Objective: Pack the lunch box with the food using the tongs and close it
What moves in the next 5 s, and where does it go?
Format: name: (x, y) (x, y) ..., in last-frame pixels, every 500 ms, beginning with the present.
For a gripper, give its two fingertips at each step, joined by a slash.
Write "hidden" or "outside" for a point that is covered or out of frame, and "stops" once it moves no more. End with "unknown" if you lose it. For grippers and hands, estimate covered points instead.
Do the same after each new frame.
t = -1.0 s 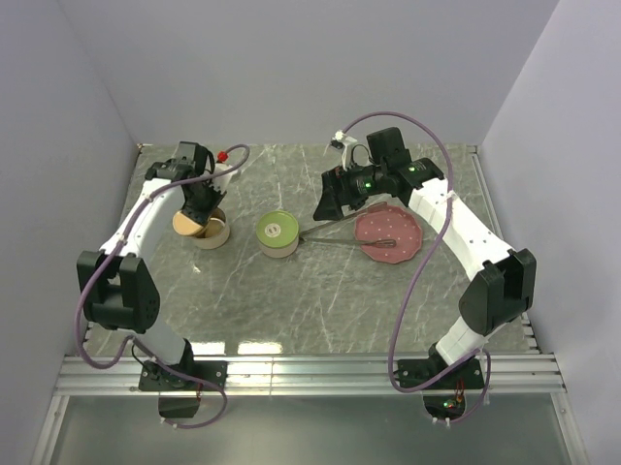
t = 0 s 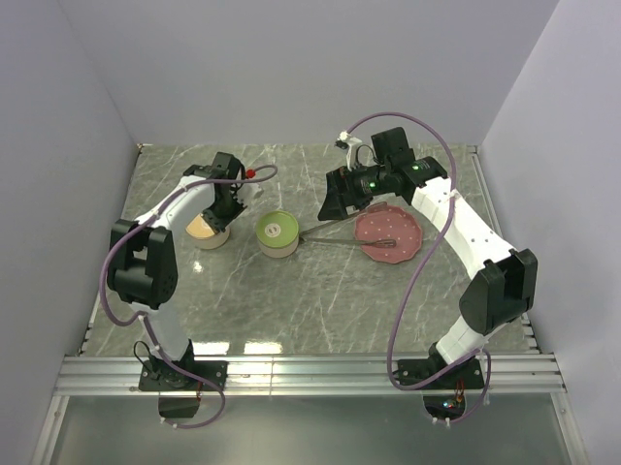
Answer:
robot's left gripper: (218, 232)/(218, 232) (216, 233)/(219, 236) (206, 202)/(216, 209) (208, 210)/(217, 214) (210, 221)/(218, 225) (209, 217)/(218, 221) (207, 206)/(216, 209) (207, 215)/(215, 218) (206, 217)/(216, 221) (168, 202)/(178, 210) (171, 217)/(173, 234)

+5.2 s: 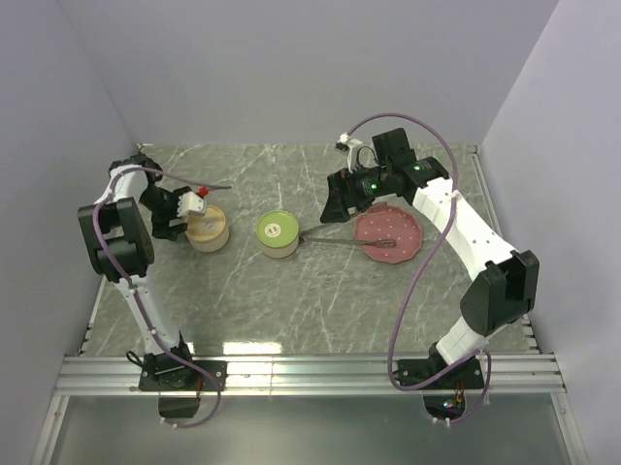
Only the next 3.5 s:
tan round lid: (206, 224) (212, 228) (229, 232) (234, 233) stops
cream round lunch container: (208, 231) (214, 235) (230, 239) stops
robot's left gripper: (181, 216)/(178, 240) (202, 218)/(194, 243) (218, 225)/(209, 251) (224, 226)/(217, 253) (213, 221)/(212, 248) (185, 189)/(206, 204) (230, 188)/(254, 198) (223, 199)/(251, 206)
robot's right gripper: (321, 219)/(340, 206) (322, 220)/(341, 207) (323, 222)/(342, 210) (323, 222)/(341, 210) (323, 222)/(342, 210) (352, 205)/(373, 194) (374, 223)/(397, 218) (376, 231)/(400, 226)

